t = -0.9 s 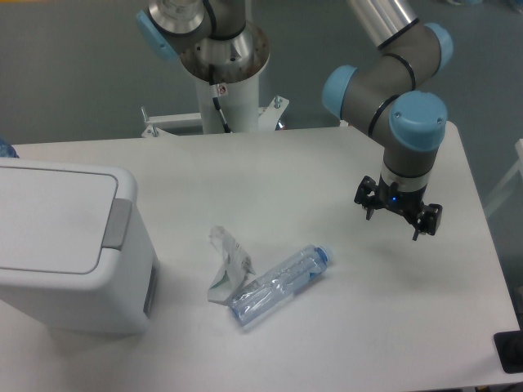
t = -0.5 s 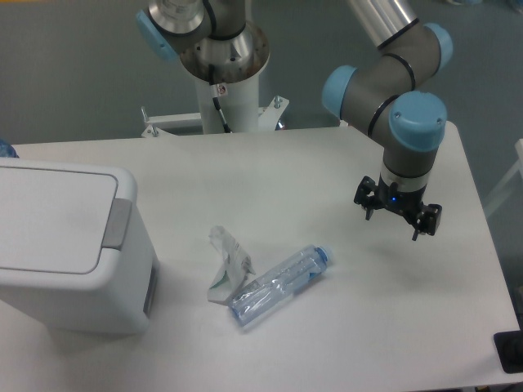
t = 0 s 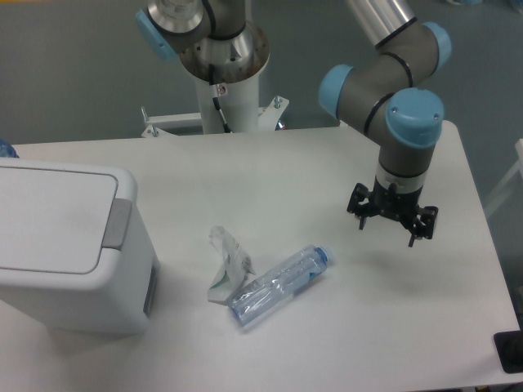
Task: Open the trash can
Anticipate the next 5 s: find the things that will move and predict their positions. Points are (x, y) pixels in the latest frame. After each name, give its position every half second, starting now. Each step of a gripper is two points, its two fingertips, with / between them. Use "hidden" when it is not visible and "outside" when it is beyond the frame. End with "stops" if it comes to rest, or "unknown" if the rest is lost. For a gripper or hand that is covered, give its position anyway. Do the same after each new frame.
white trash can lid: (52, 220) (52, 220) (52, 220) (52, 220) (52, 220) (52, 220) (52, 220) (52, 220) (38, 196) (2, 135) hidden
gripper: (413, 239)/(368, 222) (379, 269)/(327, 264) (345, 288)/(285, 289) (281, 286)/(214, 282) (215, 267)/(147, 257) (198, 247)/(134, 235) (199, 246)/(137, 236) (196, 245)/(135, 234) (193, 236)/(130, 224) (189, 238)/(129, 225) (188, 236)/(126, 224)

